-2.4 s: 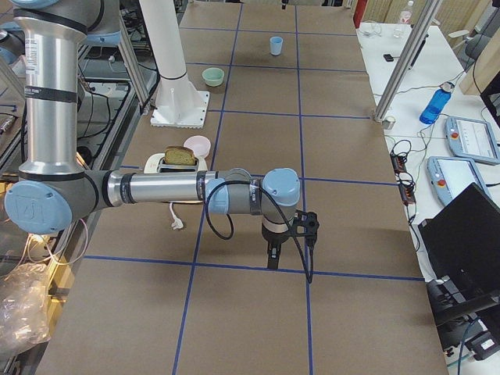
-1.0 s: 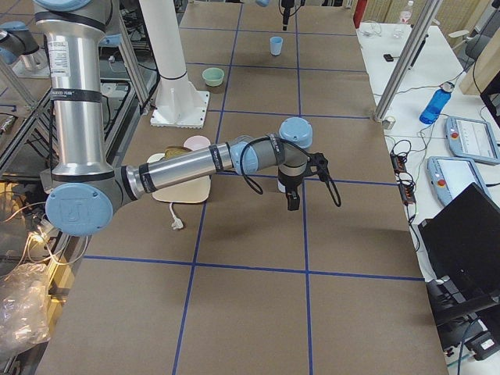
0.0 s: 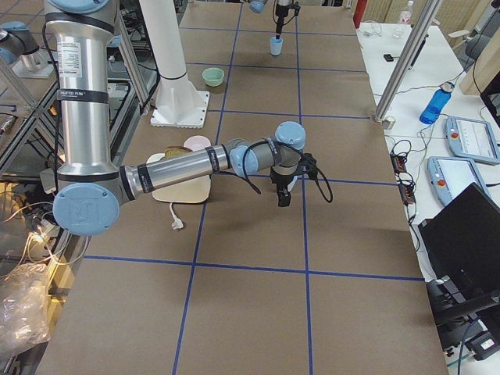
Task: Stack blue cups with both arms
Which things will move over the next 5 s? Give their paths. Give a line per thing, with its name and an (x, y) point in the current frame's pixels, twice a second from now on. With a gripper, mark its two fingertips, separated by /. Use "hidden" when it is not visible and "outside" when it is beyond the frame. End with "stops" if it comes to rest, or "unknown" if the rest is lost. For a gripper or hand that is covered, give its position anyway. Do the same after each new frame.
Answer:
light blue cup: (276, 46) (276, 46) (276, 46) (277, 45) (278, 55) (278, 67) (275, 81) (276, 88) (277, 95) (277, 99) (277, 103)
robot's left gripper: (279, 34)/(277, 39) (277, 37)/(275, 41) (275, 41)/(275, 42) (277, 41)/(277, 41) (282, 45)/(282, 45) (275, 64)/(275, 65) (274, 77)/(274, 77) (274, 85)/(274, 85) (276, 92)/(276, 92) (276, 96)/(276, 96) (275, 97)/(275, 98)
robot's right gripper: (275, 183)/(281, 205) (275, 181)/(282, 202) (278, 178)/(284, 198) (279, 175)/(286, 196) (280, 177)/(286, 197) (282, 171)/(288, 189) (284, 167)/(290, 183) (287, 169)/(293, 185) (290, 174)/(297, 190) stops

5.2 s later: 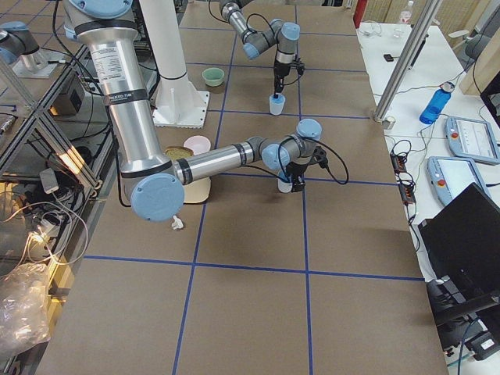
light blue cup: (285, 181) (285, 181) (287, 166) (290, 150) (290, 131) (286, 107) (280, 96) (275, 89) stops
robot's left gripper: (275, 98)/(275, 98) (276, 93)/(277, 99) (282, 79)/(285, 85) (289, 56)/(290, 63) (293, 43)/(291, 50) stops
robot's right gripper: (288, 177)/(293, 191) (288, 180)/(291, 188) (290, 179)/(290, 179) (294, 161)/(294, 162) (293, 131)/(293, 131) (287, 108)/(287, 108) (280, 98)/(280, 98) (274, 94)/(274, 94) (272, 94)/(272, 95) (274, 94)/(274, 94) (278, 94)/(278, 94)

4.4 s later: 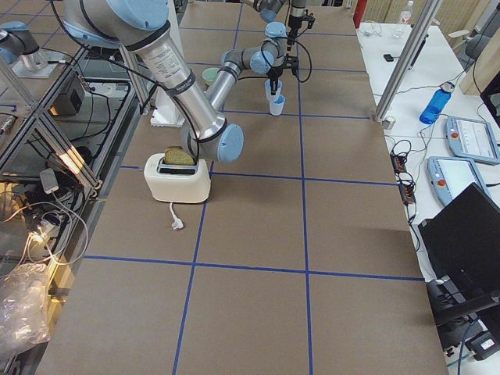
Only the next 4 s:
light blue cup: (273, 91) (276, 90) (279, 90) (279, 93) (276, 99) hidden hidden hidden (277, 102)
robot's left gripper: (292, 44)/(288, 50) (292, 44)/(288, 50) (292, 44)/(288, 50) (292, 44)/(288, 50) (292, 44)/(288, 50) (293, 42)/(290, 48) (299, 32)/(296, 38) (306, 8)/(302, 14) outside/(299, 1)
robot's right gripper: (273, 94)/(273, 95) (277, 94)/(277, 94) (280, 94)/(280, 94) (280, 94)/(281, 94) (280, 90)/(281, 98) (286, 84)/(287, 98) (309, 100)/(310, 116) (321, 140)/(322, 158) (312, 189)/(310, 211)

